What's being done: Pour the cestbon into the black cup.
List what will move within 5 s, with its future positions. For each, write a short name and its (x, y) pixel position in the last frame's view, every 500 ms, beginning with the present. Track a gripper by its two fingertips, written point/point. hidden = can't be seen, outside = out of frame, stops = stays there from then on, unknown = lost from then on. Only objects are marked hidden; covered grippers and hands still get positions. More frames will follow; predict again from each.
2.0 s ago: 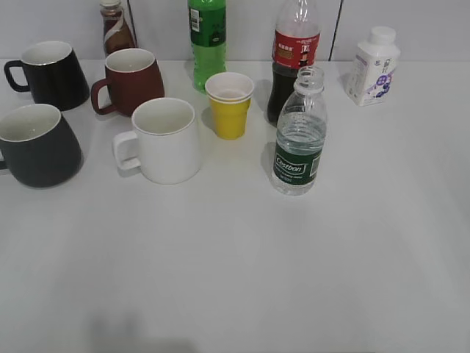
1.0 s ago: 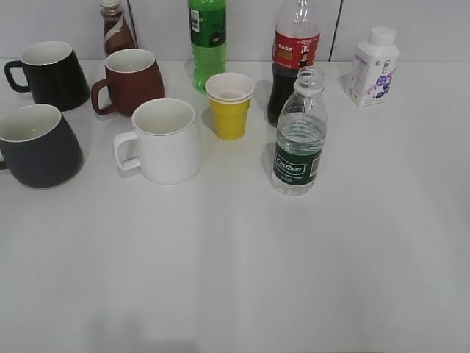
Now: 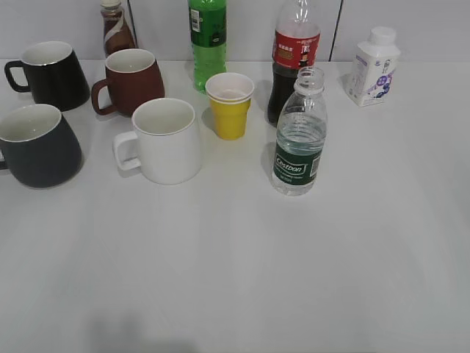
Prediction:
dark gray mug: (38, 146) (38, 146) (38, 146) (38, 146) (38, 146) (37, 145) (37, 145) (37, 145) (37, 145) (35, 140) (29, 125)
robot's left gripper: outside outside outside outside outside outside outside/(4, 152) outside/(2, 150) outside/(3, 145) outside outside

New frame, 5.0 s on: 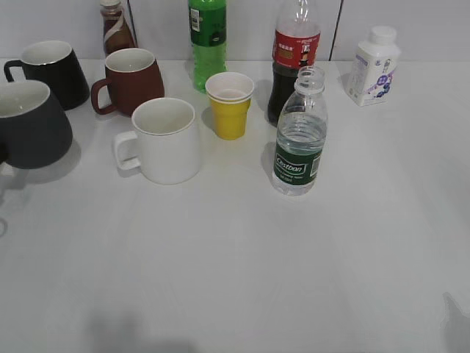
dark gray mug: (29, 124) (28, 97) (20, 78) (23, 79) (33, 94) (97, 148) (144, 186) (155, 197) (158, 200) stops
Cestbon water bottle: (300, 135) (300, 135) (300, 135) (300, 135) (300, 135) (282, 132) (249, 97) (230, 92) (229, 77) (229, 62) (227, 60)
robot's left gripper: outside outside outside outside outside (64, 111)/(67, 112) (123, 144)/(126, 146) (132, 150)/(134, 152) (140, 154)/(142, 157) stops
robot's right gripper: outside outside (392, 81)/(447, 61) (322, 160)/(365, 143) (286, 165)/(326, 151) (260, 153)/(286, 140) (238, 122)/(255, 86) (219, 109)/(222, 65) (225, 77)/(224, 31) (221, 63)/(220, 16) (217, 66)/(210, 20)

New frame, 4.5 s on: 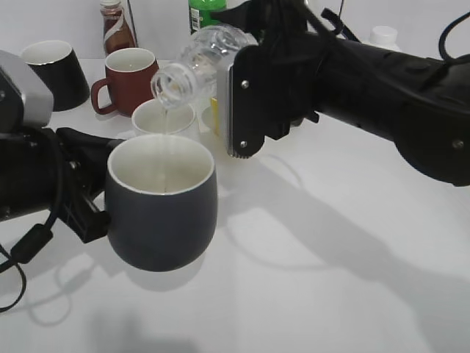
dark gray mug: (161, 201) (160, 201) (160, 200) (159, 199) (139, 175) (56, 97) (52, 132) (59, 148) stops
Cestbon water bottle: (229, 61) (227, 60) (224, 60) (222, 59) (233, 48) (303, 58) (322, 70) (323, 74) (326, 71) (320, 86) (317, 118)
robot's left gripper: (139, 153)/(141, 155) (138, 152)/(140, 154) (138, 152)/(140, 154) (137, 152)/(140, 154) (131, 136)/(133, 138) outside/(0, 60) (11, 130)/(14, 130) (15, 134)/(28, 135) (12, 150)/(29, 151) outside/(13, 148) outside
robot's right gripper: (220, 63)/(219, 16) (217, 66)/(210, 20) (216, 61)/(209, 15) (213, 59)/(210, 11) (205, 65)/(233, 32) (286, 67)/(318, 53) (292, 89)/(323, 77) (292, 89)/(323, 77) (294, 88)/(325, 76) (293, 101)/(323, 93) (287, 139)/(315, 130)

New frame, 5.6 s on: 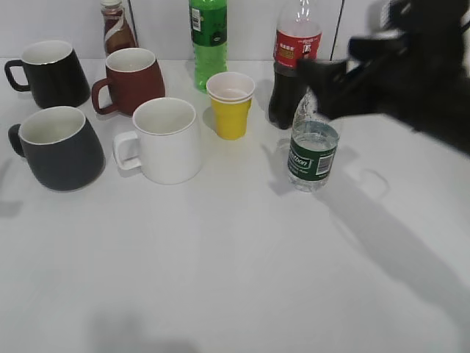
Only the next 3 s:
robot's right gripper: (307, 62)/(354, 44) outside outside stops

